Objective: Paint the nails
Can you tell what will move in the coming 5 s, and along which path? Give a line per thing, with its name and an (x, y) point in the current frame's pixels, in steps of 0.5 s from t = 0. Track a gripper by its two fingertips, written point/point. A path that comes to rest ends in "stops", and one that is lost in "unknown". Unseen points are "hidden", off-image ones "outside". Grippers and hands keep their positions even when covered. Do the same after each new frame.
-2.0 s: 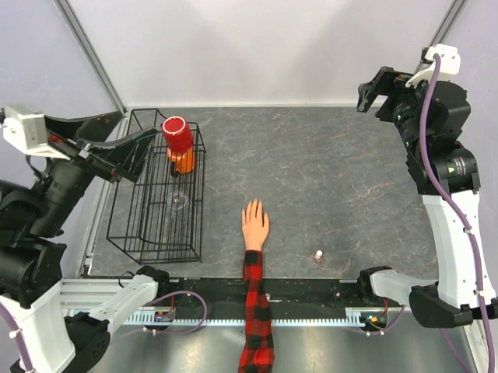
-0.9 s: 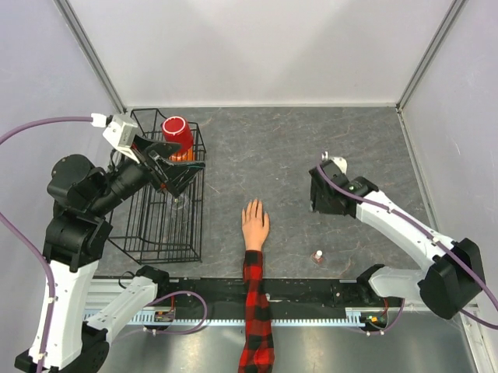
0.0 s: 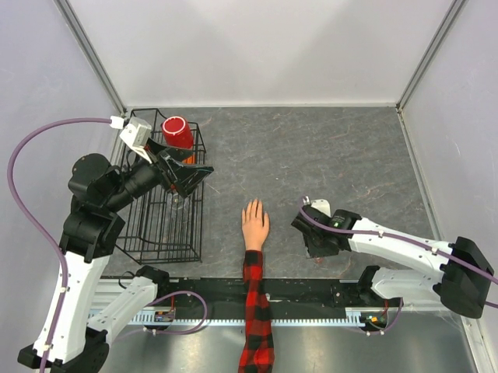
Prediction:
pink nail polish bottle: (317, 258) (316, 258) (265, 215) (241, 221) (226, 218) (226, 218) (217, 200) (211, 189) stops
white brush cap: hidden hidden hidden (247, 215) (233, 214) (233, 214) (221, 195) (213, 182) (212, 180) hidden hidden
robot's left gripper: (195, 151)/(213, 165) (201, 159)/(217, 172) (225, 200)/(229, 216) (228, 209)/(227, 227) (231, 217)/(229, 229) (231, 220)/(230, 225) (224, 197)/(227, 201) (215, 187)/(218, 191) (214, 185)/(217, 189) (216, 185)/(219, 189) (216, 187)/(221, 193)
robot's right gripper: (311, 254)/(323, 253) (318, 251)/(318, 251) (271, 209)/(271, 209) (248, 213)/(248, 213) (232, 211)/(232, 211) (231, 211)/(231, 211) (224, 194)/(242, 183) (212, 172)/(223, 169) (210, 175)/(213, 174) (213, 175)/(213, 175) (213, 178)/(213, 178)

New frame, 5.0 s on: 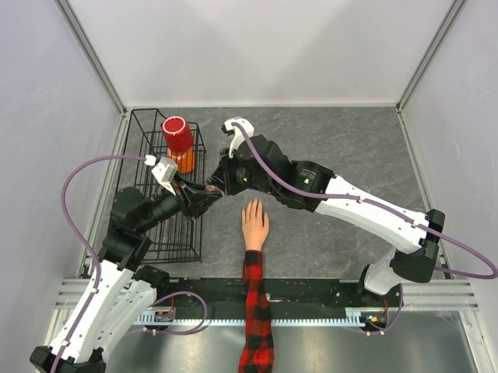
pink nail polish bottle: (212, 189) (212, 190) (219, 223) (206, 202) (202, 181) (206, 186) (211, 189) (211, 183) (204, 183) (210, 193) (220, 203)
white brush cap: hidden hidden (216, 211) (206, 192) (202, 169) hidden (214, 180) (211, 173) hidden hidden (218, 194)
robot's left gripper: (216, 187)/(221, 193) (219, 191)/(222, 194) (228, 222)/(227, 227) (217, 196)/(218, 200) (209, 178)/(212, 181) (209, 182)/(213, 185) (227, 206)/(228, 211) (217, 183)/(220, 186) (211, 182)/(214, 185) (222, 192)/(224, 196) (229, 201)/(230, 206)
robot's right gripper: (213, 178)/(213, 178) (212, 178)/(212, 178) (212, 211)/(212, 211) (207, 200)/(218, 182) (200, 165)/(216, 158) (200, 169)/(200, 169) (213, 193)/(213, 192) (212, 171)/(228, 157) (197, 171)/(209, 165) (206, 182)/(207, 180) (215, 193)/(216, 188)

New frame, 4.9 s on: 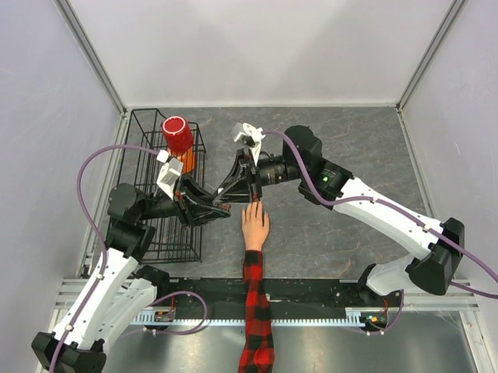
pink nail polish bottle: (223, 207) (215, 191) (211, 190) (217, 203) (217, 206) (209, 194) (208, 194) (211, 205) (210, 213) (204, 194) (202, 192)
white brush cap: (219, 198) (215, 184) (211, 183) (217, 196) (218, 198) (209, 184) (207, 185) (209, 195) (210, 202) (205, 184) (202, 184)
robot's left gripper: (229, 208)/(229, 213) (222, 191)/(224, 195) (218, 190)/(220, 194) (225, 199)/(226, 203) (226, 209)/(226, 214) (215, 193)/(217, 196) (214, 192)/(217, 195) (222, 203)/(223, 208) (220, 218)/(220, 223) (211, 191)/(213, 196) (209, 191)/(212, 195)
robot's right gripper: (214, 198)/(214, 196) (215, 177)/(228, 162) (208, 175)/(216, 168) (215, 181)/(215, 181) (221, 200)/(221, 188) (217, 180)/(232, 168) (203, 180)/(216, 171) (206, 192)/(206, 192) (211, 220)/(209, 204) (203, 176)/(219, 159) (196, 174)/(210, 162)

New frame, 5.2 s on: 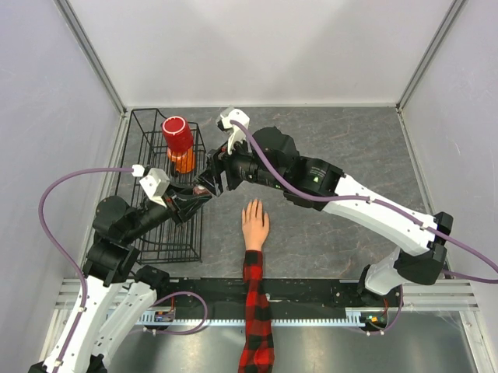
pink nail polish bottle: (202, 191) (200, 192) (210, 220) (206, 214) (199, 199) (196, 192) (201, 195) (212, 216) (208, 197) stops
white brush cap: (201, 183) (199, 184) (210, 211) (209, 203) (200, 189) (196, 182) (199, 186) (214, 205) (210, 187) stops
robot's left gripper: (208, 189)/(211, 193) (207, 190)/(210, 194) (222, 227)/(221, 233) (215, 200)/(217, 205) (205, 187)/(208, 192) (204, 190)/(207, 194) (208, 192)/(211, 196) (221, 216)/(221, 222) (216, 196)/(218, 201) stops
robot's right gripper: (196, 178)/(212, 163) (198, 180)/(201, 177) (211, 217)/(211, 217) (213, 210)/(218, 187) (197, 185)/(207, 173) (191, 186)/(199, 177) (198, 183)/(198, 183) (209, 210)/(208, 208) (212, 199)/(221, 180) (203, 189)/(212, 174) (205, 188)/(205, 188)

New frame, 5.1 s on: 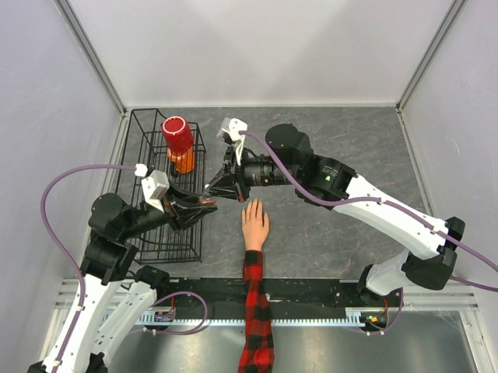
pink nail polish bottle: (207, 200) (213, 224) (207, 202) (204, 199) (209, 212) (212, 217) (205, 198) (204, 198) (206, 202) (210, 213) (212, 224)
white brush cap: (207, 190) (215, 214) (210, 192) (205, 189) (209, 201) (213, 206) (206, 189) (205, 189) (206, 193) (212, 203) (214, 215)
robot's left gripper: (215, 201)/(217, 206) (222, 225)/(221, 231) (213, 199)/(215, 204) (211, 196)/(213, 201) (213, 200)/(215, 205) (221, 221)/(221, 227) (213, 197)/(215, 202) (211, 196)/(213, 201) (212, 197)/(214, 202) (215, 206)/(217, 211) (220, 226)/(220, 232)
robot's right gripper: (205, 191)/(205, 191) (215, 219)/(212, 213) (213, 198)/(221, 177) (202, 190)/(209, 179) (202, 191)/(202, 191) (211, 214)/(211, 214) (210, 206)/(216, 183) (204, 181)/(212, 169) (204, 191)/(209, 183) (207, 199)/(208, 196) (215, 218)/(214, 216)

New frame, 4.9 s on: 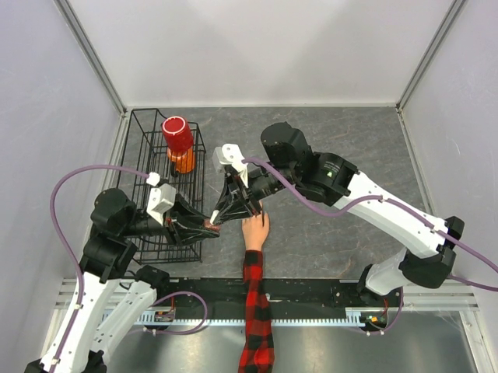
pink nail polish bottle: (212, 225) (211, 219) (206, 202) (204, 198) (204, 198) (210, 211) (213, 222) stops
white brush cap: (214, 216) (214, 210) (208, 193) (206, 189) (205, 189) (212, 201) (215, 213) (217, 213) (218, 212) (220, 209) (221, 206)
robot's left gripper: (220, 226)/(219, 232) (219, 219)/(220, 224) (212, 198)/(214, 203) (211, 197)/(214, 202) (211, 197)/(214, 202) (219, 213)/(220, 219) (221, 224)/(221, 230) stops
robot's right gripper: (214, 218)/(213, 215) (216, 224)/(214, 196) (207, 189)/(219, 172) (203, 187)/(210, 180) (205, 188)/(206, 186) (212, 205)/(213, 201) (215, 215)/(214, 211) (218, 215)/(217, 211) (218, 213)/(217, 209) (219, 210)/(219, 206) (221, 206)/(221, 202)

